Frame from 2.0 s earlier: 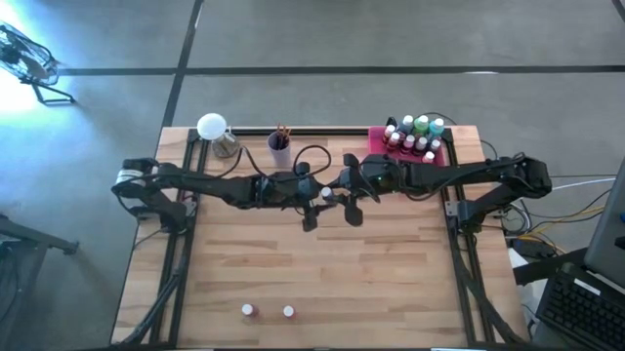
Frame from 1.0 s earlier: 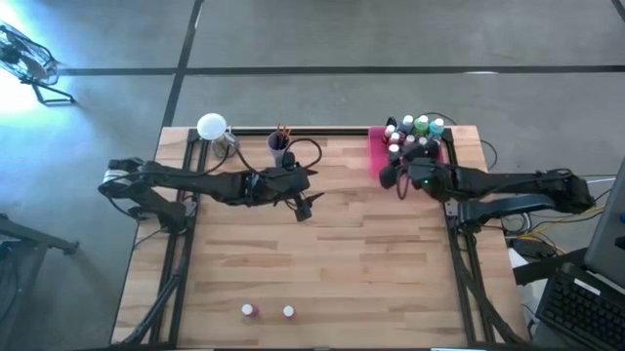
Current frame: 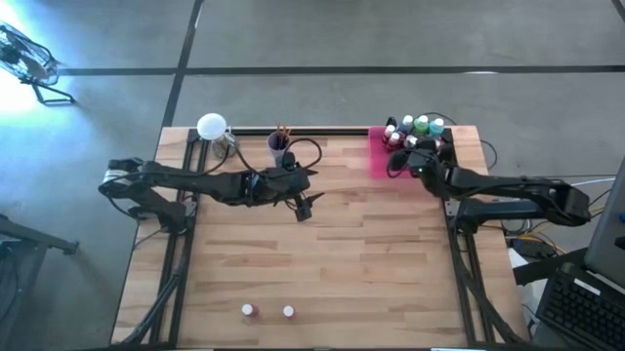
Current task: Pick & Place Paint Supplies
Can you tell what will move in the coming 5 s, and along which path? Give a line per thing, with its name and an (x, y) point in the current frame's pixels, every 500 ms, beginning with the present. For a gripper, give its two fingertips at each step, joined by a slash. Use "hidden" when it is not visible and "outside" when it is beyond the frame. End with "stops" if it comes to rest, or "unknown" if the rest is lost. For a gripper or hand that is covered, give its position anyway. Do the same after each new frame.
robot's left gripper: (317, 172)/(324, 192) (317, 172)/(324, 192) (317, 172)/(324, 192) (317, 172)/(323, 192) (317, 172)/(323, 192) (314, 174)/(320, 194) (292, 213)/(292, 233) (249, 270)/(247, 292) (231, 288)/(232, 310) (238, 296)/(239, 316) (247, 301)/(245, 320)
robot's right gripper: (409, 141)/(416, 140) (408, 146)/(415, 146) (404, 148)/(412, 147) (401, 148)/(412, 147) (403, 140)/(417, 138) (397, 137)/(407, 132) (390, 186)/(388, 176) (393, 190)/(391, 182) (394, 172)/(393, 167) (399, 169)/(399, 164) (403, 159)/(404, 151)

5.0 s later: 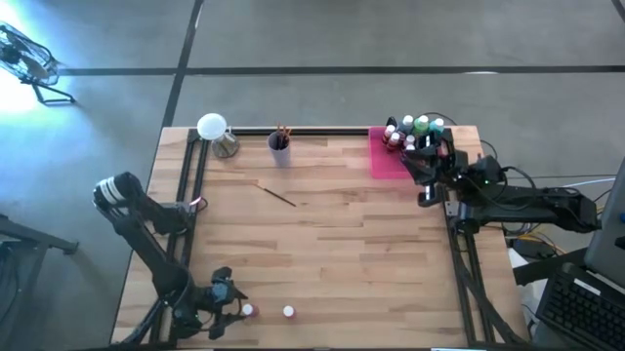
magenta paint bottle with white cap: (250, 310) (253, 306) (255, 301) (258, 296) (271, 281) (286, 258) (303, 236) (312, 224) (316, 219) (319, 215) (320, 215)
robot's left gripper: (247, 301)/(245, 320) (255, 297)/(254, 316) (260, 293)/(259, 310) (262, 293)/(261, 305) (273, 280)/(272, 292) (289, 252)/(290, 263) (310, 228)/(310, 238) (315, 221)/(315, 232) (321, 214)/(322, 225) (325, 209)/(325, 220) (326, 210)/(326, 221)
robot's right gripper: (403, 159)/(404, 151) (387, 156)/(387, 147) (383, 156)/(383, 147) (376, 160)/(376, 156) (360, 173)/(360, 170) (349, 202)/(348, 196) (336, 217)/(334, 211) (322, 225)/(318, 211) (320, 225)/(315, 211) (319, 224)/(315, 210) (314, 222)/(311, 212)

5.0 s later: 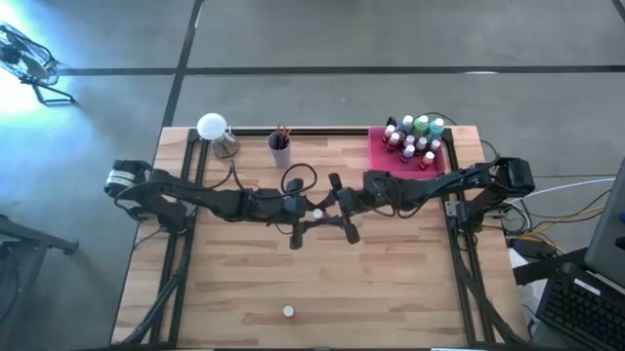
magenta paint bottle with white cap: (320, 215) (320, 215) (323, 213) (336, 197) (366, 166) (389, 150) (393, 146) (390, 148) (389, 150) stops
robot's left gripper: (326, 210)/(326, 221) (325, 210)/(326, 221) (324, 207)/(325, 225) (300, 175)/(310, 197) (288, 159)/(301, 178) stops
robot's right gripper: (314, 222)/(311, 212) (314, 221)/(312, 213) (314, 221)/(312, 213) (322, 200)/(322, 193) (360, 161)/(364, 155) (384, 142)/(390, 139) (384, 137)/(390, 134) (383, 139)/(390, 137) stops

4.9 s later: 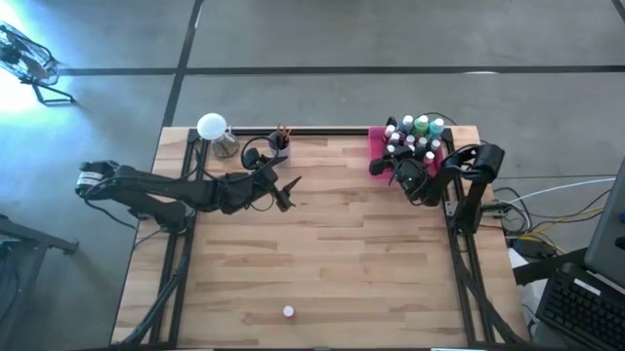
robot's right gripper: (383, 143)/(390, 142) (384, 137)/(392, 135) (385, 126)/(388, 124) (370, 157)/(370, 156) (369, 180)/(368, 178) (368, 180)/(367, 178) (368, 179)/(367, 178) (365, 179)/(365, 179) (356, 175)/(356, 175) (341, 172)/(341, 172) (342, 172)/(342, 172)

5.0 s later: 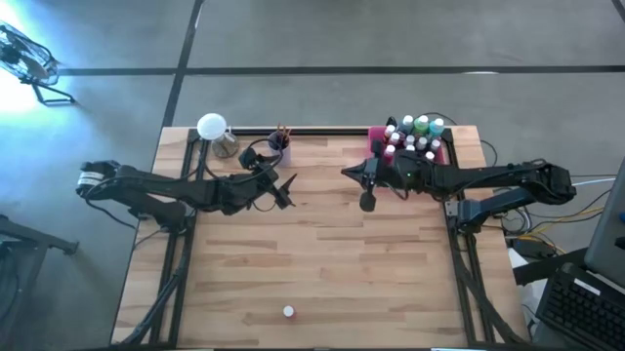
robot's left gripper: (282, 154)/(296, 172) (273, 150)/(289, 166) (261, 163)/(271, 181) (245, 165)/(249, 184) (250, 173)/(250, 192) (252, 179)/(249, 197) (262, 177)/(255, 194) (259, 179)/(251, 196) (257, 181)/(250, 198) (255, 188)/(248, 202) (255, 189)/(249, 200)

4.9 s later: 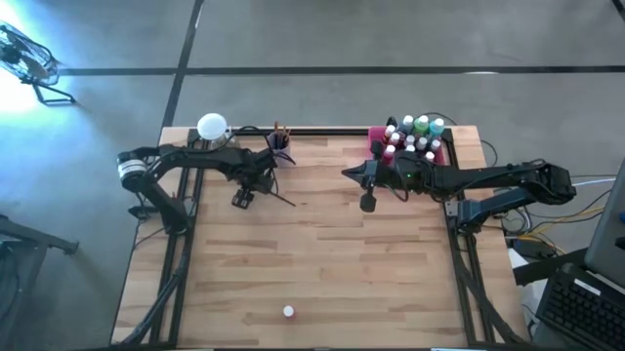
thin dark paintbrush: (275, 195) (275, 195) (275, 196) (275, 197) (275, 199) (276, 198) (279, 192) (282, 181) (279, 167) hidden hidden
robot's left gripper: (255, 189)/(249, 200) (254, 190)/(248, 202) (250, 194)/(245, 205) (249, 194)/(245, 204) (250, 195)/(248, 200) (250, 196)/(250, 196) (253, 189)/(253, 189) (256, 170)/(256, 170) (258, 133)/(258, 133) (250, 107)/(250, 107) (248, 105)/(248, 105)

